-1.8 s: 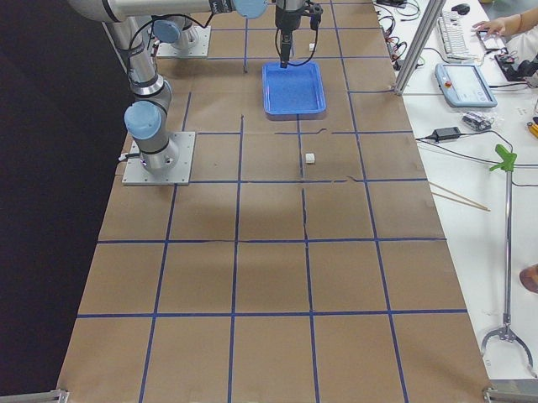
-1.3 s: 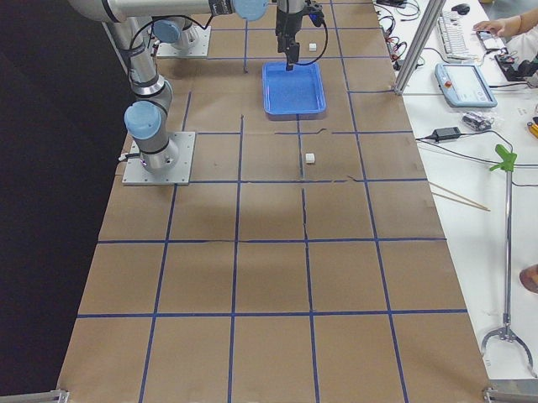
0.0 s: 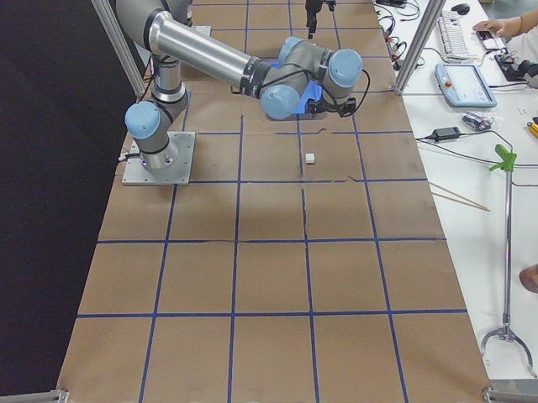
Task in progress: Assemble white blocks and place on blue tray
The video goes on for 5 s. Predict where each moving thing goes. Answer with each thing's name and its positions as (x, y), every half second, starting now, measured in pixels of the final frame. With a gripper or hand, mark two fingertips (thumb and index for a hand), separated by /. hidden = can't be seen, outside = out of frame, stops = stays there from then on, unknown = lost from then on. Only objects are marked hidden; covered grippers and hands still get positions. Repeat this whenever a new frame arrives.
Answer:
white block: hidden (312, 47) (311, 49) (310, 52) (308, 54) (301, 64) (291, 77) (288, 83) stops
robot's left gripper: (308, 24)/(310, 35) (312, 36)/(314, 47) (313, 43)/(314, 48) (314, 42)/(313, 45) (312, 51)/(307, 54) (303, 70)/(296, 71) (292, 81)/(285, 81) (293, 82)/(286, 83) (293, 83)/(286, 84) (298, 78)/(282, 80) (295, 59)/(277, 61)
robot's right gripper: (313, 113)/(339, 113) (317, 133)/(341, 134) (310, 148)/(332, 149) (307, 151)/(328, 153) (300, 153)/(322, 154) (299, 154)/(320, 154) (303, 154)/(315, 154) (304, 155)/(316, 155) (305, 157)/(314, 157) (311, 154)/(320, 154) (314, 139)/(323, 140)

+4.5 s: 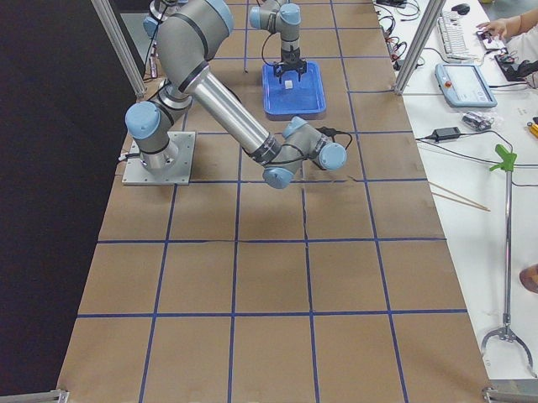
robot's left gripper: (299, 78)/(281, 80) (294, 57)/(276, 59) (286, 24)/(270, 32) (281, 5)/(272, 16) outside/(273, 9) stops
robot's right gripper: (312, 154)/(320, 154) (314, 138)/(322, 138) (304, 106)/(312, 106) (297, 89)/(305, 89) (293, 84)/(300, 84) (290, 86)/(298, 86) (287, 86)/(294, 86) stops

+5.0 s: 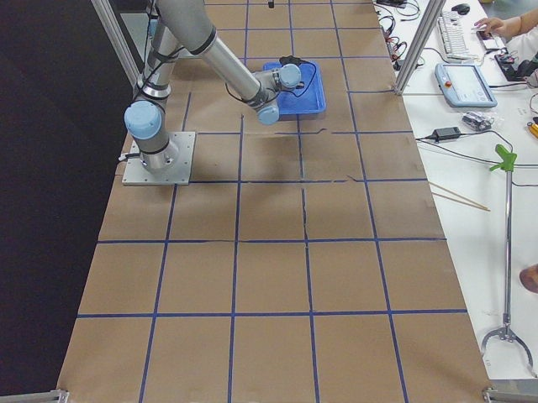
person's hand: (487, 31)/(475, 26) (487, 31)/(477, 27) (488, 31)/(478, 28) (489, 31)/(480, 28) (490, 30)/(481, 27) (499, 39)/(496, 41) (508, 48)/(512, 55) (512, 52)/(519, 60) (511, 52)/(519, 60) (511, 52)/(519, 60) (511, 49)/(518, 56)
robot's left gripper: outside/(273, 7) outside/(273, 7) outside/(273, 7) outside/(273, 7) outside/(273, 7) outside/(273, 6) outside/(272, 5) outside outside stops
robot's right gripper: (284, 85)/(291, 86) (284, 85)/(291, 86) (284, 85)/(291, 86) (284, 86)/(291, 86) (284, 87)/(291, 88) (284, 86)/(291, 87) (284, 86)/(291, 87) (283, 86)/(292, 87) (283, 86)/(292, 87) (281, 85)/(295, 87) (287, 82)/(306, 85)

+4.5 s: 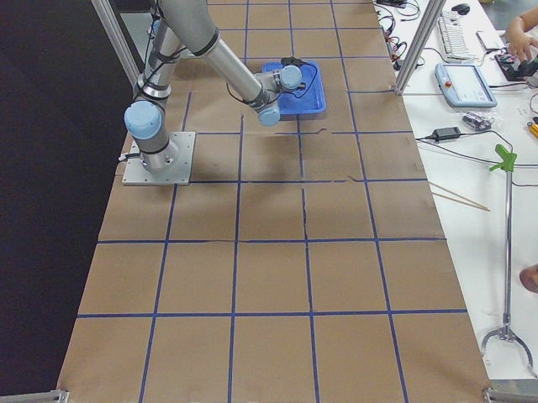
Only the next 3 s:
person's hand: (511, 52)/(519, 60) (511, 49)/(518, 56) (512, 46)/(518, 51) (506, 40)/(508, 43) (486, 27)/(475, 26) (487, 31)/(476, 28) (488, 35)/(477, 31)
robot's right gripper: (281, 85)/(296, 87) (288, 81)/(307, 85) (294, 79)/(313, 86) (300, 78)/(317, 91) (296, 76)/(307, 92) (288, 60)/(292, 77) (286, 54)/(288, 71)

